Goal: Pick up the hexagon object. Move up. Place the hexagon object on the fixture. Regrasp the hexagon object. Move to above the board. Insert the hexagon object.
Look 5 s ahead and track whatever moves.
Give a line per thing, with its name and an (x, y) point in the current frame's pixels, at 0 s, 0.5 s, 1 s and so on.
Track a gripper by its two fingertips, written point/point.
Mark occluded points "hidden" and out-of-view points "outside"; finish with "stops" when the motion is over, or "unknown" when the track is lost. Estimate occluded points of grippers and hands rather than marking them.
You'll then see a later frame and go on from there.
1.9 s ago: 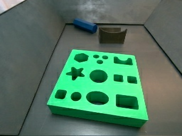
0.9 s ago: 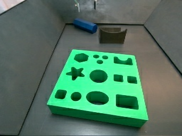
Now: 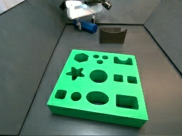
blue hexagonal prism: (85, 26) (85, 26) (85, 26) (85, 25) (85, 20) (85, 12) (86, 2) hidden (96, 1) (100, 3) (106, 4)
gripper: (93, 25)/(81, 29) (90, 28)/(84, 31) (88, 29)/(83, 31) (88, 28)/(83, 30) (88, 23)/(83, 25) (89, 15)/(83, 16) (89, 4)/(83, 6) outside (99, 2)/(90, 3) (105, 6)/(95, 6) (110, 6)/(100, 7)

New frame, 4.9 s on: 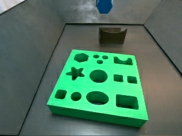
blue hexagonal prism: (104, 5) (110, 2) (115, 0) (115, 5) (115, 17) (115, 24) (114, 25) stops
gripper: (109, 7)/(99, 7) (118, 4)/(109, 5) (121, 4)/(112, 4) (120, 6)/(112, 7) (118, 23)/(110, 23) (118, 31)/(110, 30) (121, 31)/(107, 31) (125, 21)/(107, 21) (128, 8)/(109, 7) outside outside

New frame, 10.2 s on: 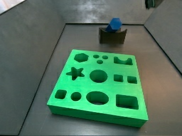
blue hexagonal prism: (114, 25) (114, 25) (114, 25) (113, 24) (111, 20) (109, 12) (107, 2) hidden hidden (89, 0) (89, 1)
gripper: outside (122, 8)/(102, 7) (123, 21)/(104, 21) (119, 30)/(108, 30) (116, 24)/(107, 24) (115, 14)/(105, 14) outside outside outside outside outside

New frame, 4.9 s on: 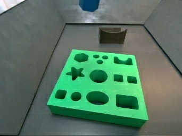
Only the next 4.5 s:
blue hexagonal prism: (90, 1) (89, 1) (87, 3) (86, 8) (83, 17) (79, 26) (78, 32) (78, 35) (79, 38) (80, 41)
gripper: outside outside outside outside (91, 3)/(76, 1) (81, 25)/(70, 21) (81, 28)/(71, 24) (82, 30)/(72, 26) (84, 33)/(75, 30) (84, 36)/(75, 33)

